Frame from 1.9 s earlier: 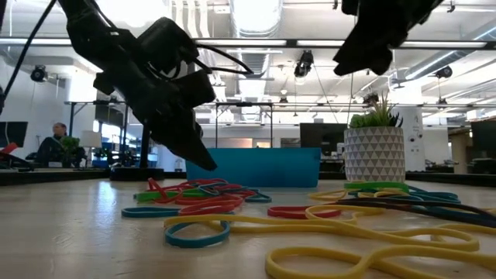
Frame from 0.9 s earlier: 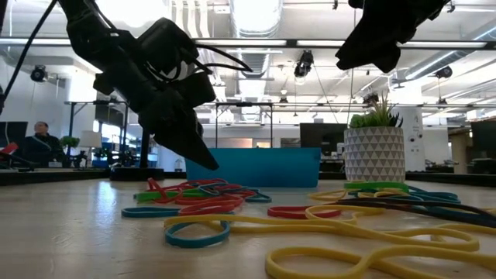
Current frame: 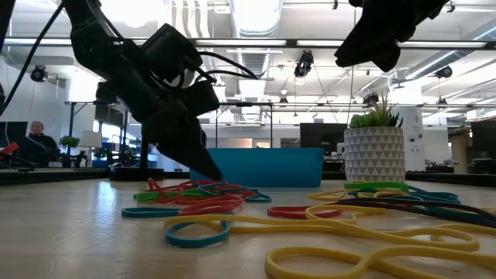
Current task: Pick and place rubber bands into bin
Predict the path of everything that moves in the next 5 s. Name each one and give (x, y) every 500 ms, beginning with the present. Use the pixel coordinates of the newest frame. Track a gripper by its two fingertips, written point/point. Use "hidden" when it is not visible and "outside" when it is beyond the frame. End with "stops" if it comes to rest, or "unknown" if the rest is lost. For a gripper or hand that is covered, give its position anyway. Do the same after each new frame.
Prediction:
red rubber band: (215, 186) (215, 186) (229, 138) (232, 114) (243, 124) (251, 143) hidden hidden hidden hidden hidden
robot's left gripper: (220, 177)/(219, 177) (215, 181)/(215, 181) (231, 113)/(231, 113) (235, 59)/(235, 59) (249, 94)/(249, 94) (253, 110)/(255, 110) (252, 103)/(257, 101) (237, 58)/(238, 52) (226, 66)/(227, 59) stops
robot's right gripper: (336, 60)/(336, 66) (336, 63)/(336, 67) (337, 64)/(337, 68) (337, 66)/(337, 70) (336, 66)/(336, 70) (334, 66)/(334, 70) (339, 64)/(339, 69) (357, 125)/(356, 127) (361, 169)/(359, 170) (422, 163)/(415, 166) (368, 162)/(366, 163)

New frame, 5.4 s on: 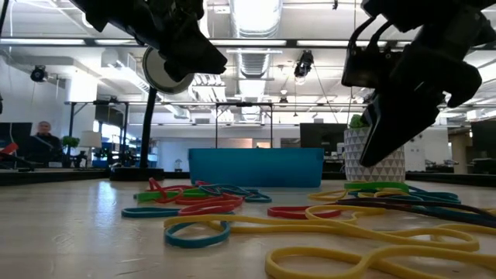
yellow rubber band: (358, 194) (358, 194) (359, 193) (362, 186) (368, 173) (373, 160) (381, 185) (381, 191) stops
green rubber band: (377, 187) (377, 187) (377, 186) (382, 175) (391, 154) (401, 133) (426, 169) (422, 186) stops
robot's right gripper: (364, 167)/(362, 168) (362, 182)/(360, 182) (360, 190)/(359, 190) (358, 186)/(358, 186) (334, 110)/(334, 110) (393, 129)/(393, 129) (417, 168)/(417, 168) (409, 179)/(406, 179) (414, 186)/(406, 186) (408, 188)/(404, 188) (403, 187)/(401, 187)

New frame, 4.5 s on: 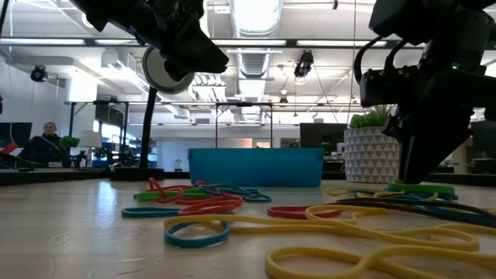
yellow rubber band: (381, 191) (381, 191) (381, 191) (376, 180) (357, 156) (330, 135) (303, 114) (291, 129) (289, 150) hidden hidden
green rubber band: (421, 189) (421, 189) (420, 188) (415, 181) (397, 175) (367, 181) (338, 187) (326, 190) stops
robot's left gripper: (226, 69)/(227, 62) (226, 69)/(227, 62) (226, 69)/(227, 62) (226, 69)/(227, 62) (225, 70)/(227, 63) (222, 79)/(223, 72) (225, 74)/(226, 66) (225, 73)/(226, 65) (225, 73)/(226, 65) (223, 77)/(224, 69) (223, 77)/(224, 69)
robot's right gripper: (408, 188)/(404, 188) (403, 187)/(401, 187) (403, 189)/(401, 188) (392, 176)/(392, 176) (350, 85)/(350, 85) (329, 16)/(329, 16) (312, 44)/(312, 44) (287, 112)/(287, 112) (282, 124)/(284, 126) (299, 99)/(296, 110) (324, 141)/(321, 145)

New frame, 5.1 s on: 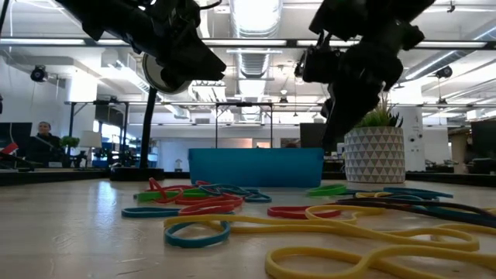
green rubber band: (326, 190) (326, 190) (326, 190) (326, 190) (326, 191) (329, 189) (325, 176) (311, 144) (301, 118) (287, 138) hidden
robot's right gripper: (324, 147)/(322, 151) (324, 159)/(323, 161) (325, 167)/(324, 169) (324, 171)/(324, 173) (319, 186)/(319, 187) (324, 201)/(324, 201) (325, 197)/(325, 197) (303, 139)/(303, 139) (295, 99)/(295, 99) (284, 130)/(284, 130) (264, 134)/(268, 136)

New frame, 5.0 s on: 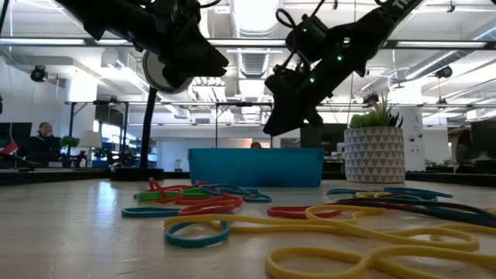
robot's left gripper: (225, 72)/(227, 64) (191, 107)/(188, 99) (151, 140)/(144, 134) (158, 150)/(152, 146) (159, 189)/(153, 187) (174, 191)/(170, 191) (176, 189)/(175, 188) (176, 198)/(174, 198) (174, 203)/(174, 203) (194, 124)/(194, 124) (182, 136)/(182, 136)
robot's right gripper: (264, 134)/(268, 136) (273, 93)/(273, 101) (311, 59)/(307, 68) (333, 70)/(330, 76) (333, 74)/(331, 80) (334, 75)/(332, 80) (332, 77)/(331, 81) (331, 77)/(329, 82) stops

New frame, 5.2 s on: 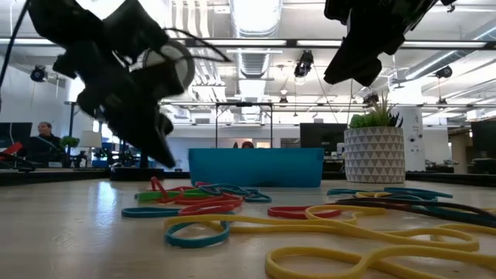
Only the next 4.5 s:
red rubber band: (175, 190) (175, 190) (175, 190) (175, 190) (175, 190) (178, 186) (185, 166) (196, 132) (164, 157) (143, 184)
robot's left gripper: (172, 166)/(172, 166) (173, 191)/(173, 191) (175, 190)/(173, 190) (178, 191)/(174, 191) (183, 200)/(180, 200) (179, 202)/(179, 202) (188, 131)/(188, 131) (196, 72)/(196, 72) (151, 116)/(151, 116) (116, 156)/(111, 152)

